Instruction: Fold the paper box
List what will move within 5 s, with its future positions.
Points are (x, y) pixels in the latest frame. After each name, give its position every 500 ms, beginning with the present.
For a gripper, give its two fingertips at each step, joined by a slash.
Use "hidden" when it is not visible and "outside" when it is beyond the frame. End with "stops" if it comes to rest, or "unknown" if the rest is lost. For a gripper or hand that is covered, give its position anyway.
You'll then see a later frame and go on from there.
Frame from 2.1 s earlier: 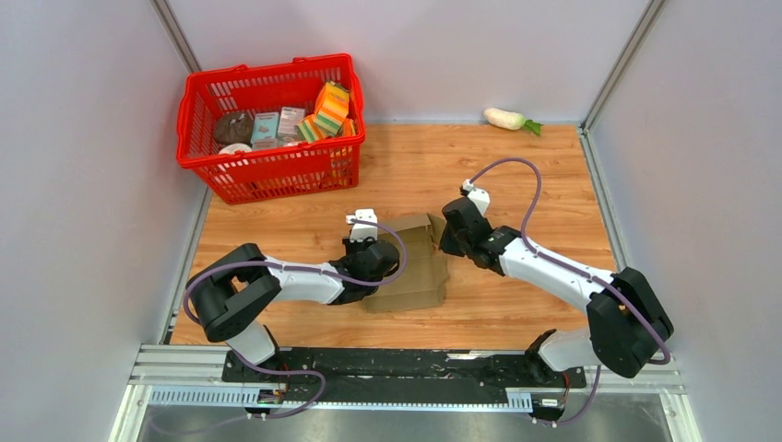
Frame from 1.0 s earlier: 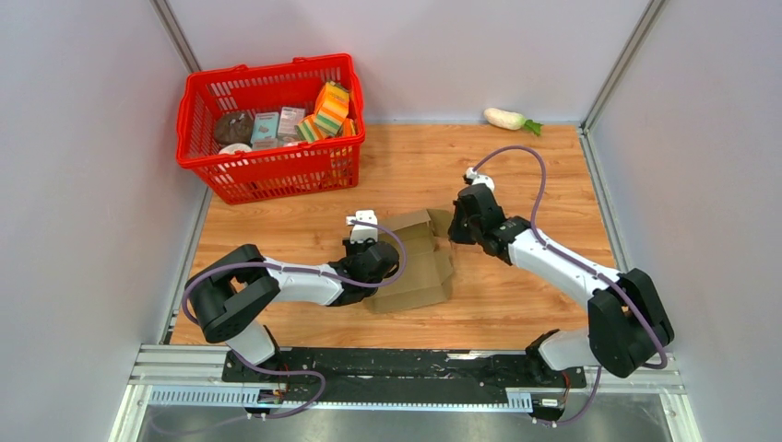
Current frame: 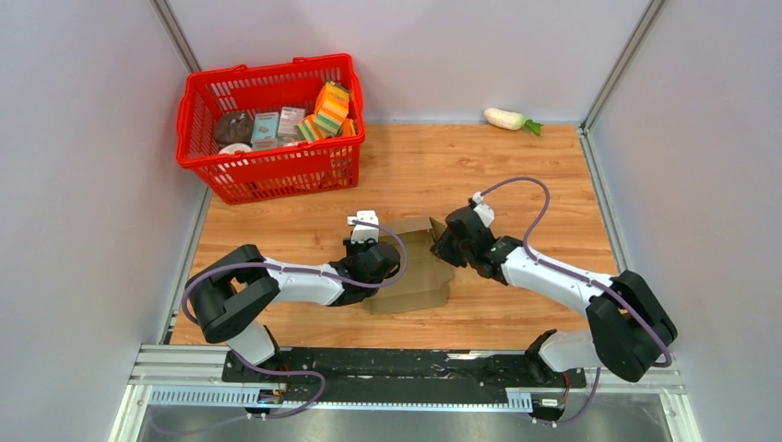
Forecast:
brown cardboard box: (409, 265) (408, 264) (408, 265) (408, 265) (407, 264) (405, 262) (405, 265) (399, 265) (400, 265) (393, 261) (382, 253)
robot's left gripper: (361, 243)/(361, 243) (361, 242)/(361, 242) (362, 242)/(362, 242) (362, 242)/(362, 242) (362, 242)/(362, 242) (361, 243)/(361, 243) (356, 249)/(366, 248) (341, 263)/(363, 265) (392, 298)/(407, 321) (416, 297)/(419, 321) (410, 293)/(410, 293)
robot's right gripper: (433, 249)/(438, 251) (459, 234)/(475, 236) (448, 238)/(465, 236) (429, 237)/(444, 231) (423, 231)/(428, 229) (429, 230)/(429, 230) (426, 243)/(460, 241) (432, 294)/(460, 290) (441, 291)/(442, 291) (445, 294)/(445, 294) (456, 257)/(484, 263)

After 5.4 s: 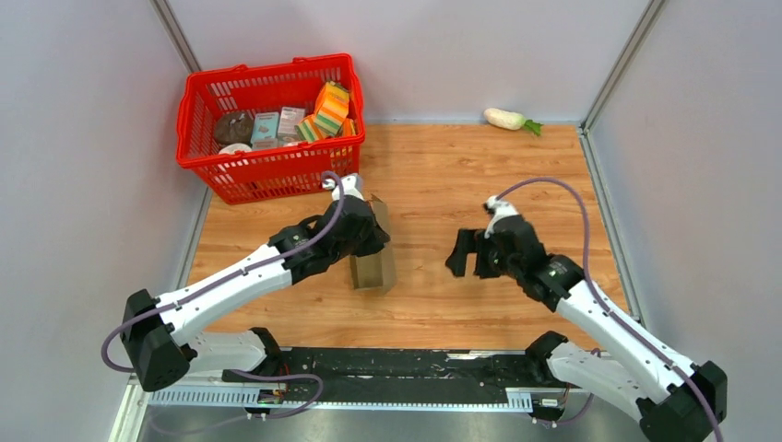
brown cardboard box: (373, 245) (393, 263) (397, 259) (399, 255) (400, 249) (400, 246) (400, 246) (402, 247) (405, 249) (408, 252) (415, 246)
robot's left gripper: (388, 237)/(388, 237) (391, 230)/(391, 230) (378, 239)/(387, 217) (333, 237)/(358, 237) (356, 224)/(378, 232) (373, 212)/(381, 215) (370, 221)/(371, 221) (374, 224)/(374, 224) (377, 230)/(377, 230) stops
robot's right gripper: (447, 264)/(478, 261) (415, 289)/(444, 269) (428, 255)/(454, 248) (427, 256)/(438, 252) (427, 246)/(434, 243) (426, 245)/(432, 242) (428, 244)/(445, 239) (436, 245)/(445, 243) (442, 252)/(443, 252) (439, 247)/(450, 248) (445, 244)/(459, 243)

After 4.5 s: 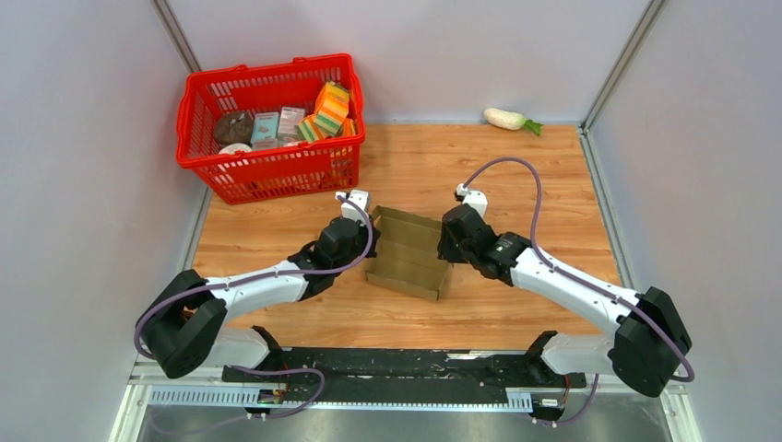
brown cardboard box: (408, 252) (415, 246) (418, 241) (417, 243) (412, 232) (412, 243) (409, 252) stops
robot's left gripper: (379, 232)/(379, 232) (375, 235)/(375, 235) (375, 237)/(375, 237) (376, 235)/(376, 235) (375, 216)/(375, 216) (374, 227)/(374, 227) (372, 236)/(372, 236) (369, 240)/(369, 240) (366, 242)/(366, 242) (367, 244)/(367, 244) (362, 250)/(373, 250)
robot's right gripper: (439, 247)/(450, 248) (445, 244)/(459, 243) (447, 227)/(472, 225) (448, 225)/(449, 224) (449, 220)/(450, 220) (448, 232)/(448, 232) (445, 244)/(447, 245) (456, 264)/(484, 271) (428, 237)/(452, 258) (419, 218)/(428, 238) (416, 228)/(416, 230)

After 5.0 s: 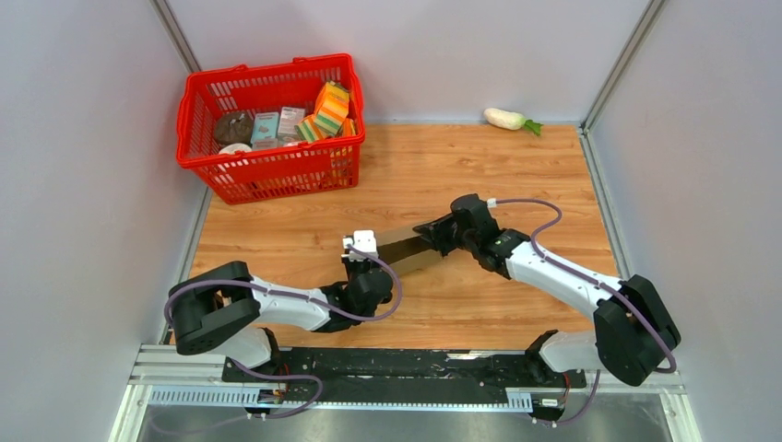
robot's left gripper: (363, 248)/(372, 248) (359, 279)/(367, 282) (371, 258)/(382, 262) (383, 263)/(391, 265) (377, 266)/(387, 268) (383, 261)/(390, 262) (397, 272)/(401, 272) (378, 238)/(389, 239) (395, 212)/(395, 212) (367, 222)/(376, 224) (335, 271)/(349, 272)
robot's right gripper: (416, 229)/(417, 231) (422, 243)/(423, 246) (428, 250)/(448, 263) (419, 236)/(433, 237) (422, 242)/(428, 244) (422, 242)/(427, 244) (428, 229)/(436, 231) (438, 223)/(448, 226) (456, 277)/(457, 277) (440, 237)/(465, 240) (421, 224)/(428, 224)

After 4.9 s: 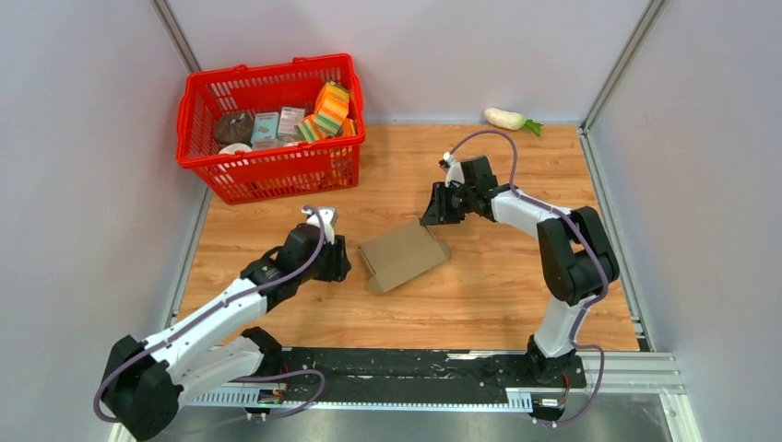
brown cardboard box: (404, 255) (404, 256) (408, 254) (409, 252) (409, 250) (397, 253) (388, 260) (386, 266) (386, 266) (393, 265) (408, 280)
robot's left gripper: (335, 263)/(350, 265) (342, 274)/(361, 272) (362, 261)/(376, 252) (362, 264)/(374, 252) (379, 260)/(386, 249) (375, 267)/(378, 253) (362, 272)/(363, 256) (359, 284)/(361, 267) (358, 282)/(359, 266) (353, 280)/(356, 262) (309, 269)/(326, 261)
robot's right gripper: (421, 221)/(428, 221) (421, 226)/(423, 226) (426, 224)/(427, 224) (429, 223)/(429, 223) (428, 223)/(430, 223) (421, 227)/(450, 217) (390, 286)/(402, 248) (378, 296)/(379, 260) (367, 292)/(369, 260) (376, 281)/(378, 267) (391, 289)/(396, 271)

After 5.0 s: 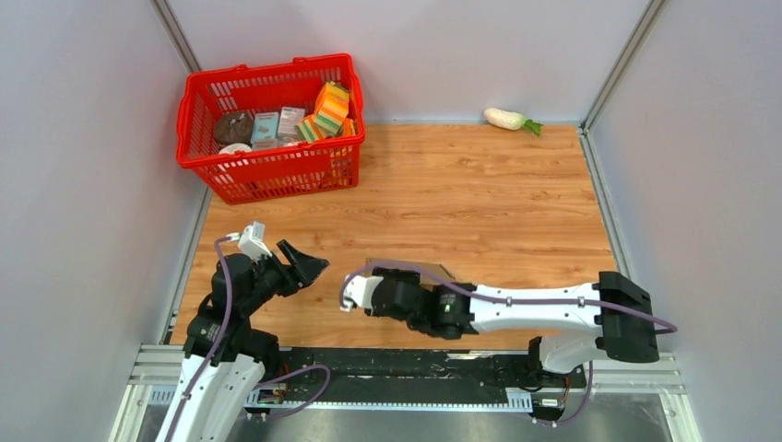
robot's left gripper: (310, 268)/(327, 260) (315, 284)/(331, 276) (332, 285)/(348, 280) (349, 263)/(365, 268) (356, 265)/(372, 271) (371, 270)/(375, 271) (372, 271)/(375, 272) (374, 270)/(376, 270) (373, 274)/(375, 273) (371, 271)/(372, 271) (371, 279)/(374, 279)
robot's right gripper: (391, 290)/(395, 272) (389, 291)/(394, 271) (382, 283)/(397, 250) (423, 277)/(451, 257) (449, 284)/(466, 278) (447, 281)/(449, 280) (448, 280)/(448, 280) (448, 277)/(448, 277) (446, 274)/(446, 274) (443, 273)/(443, 273) (430, 279)/(448, 277)

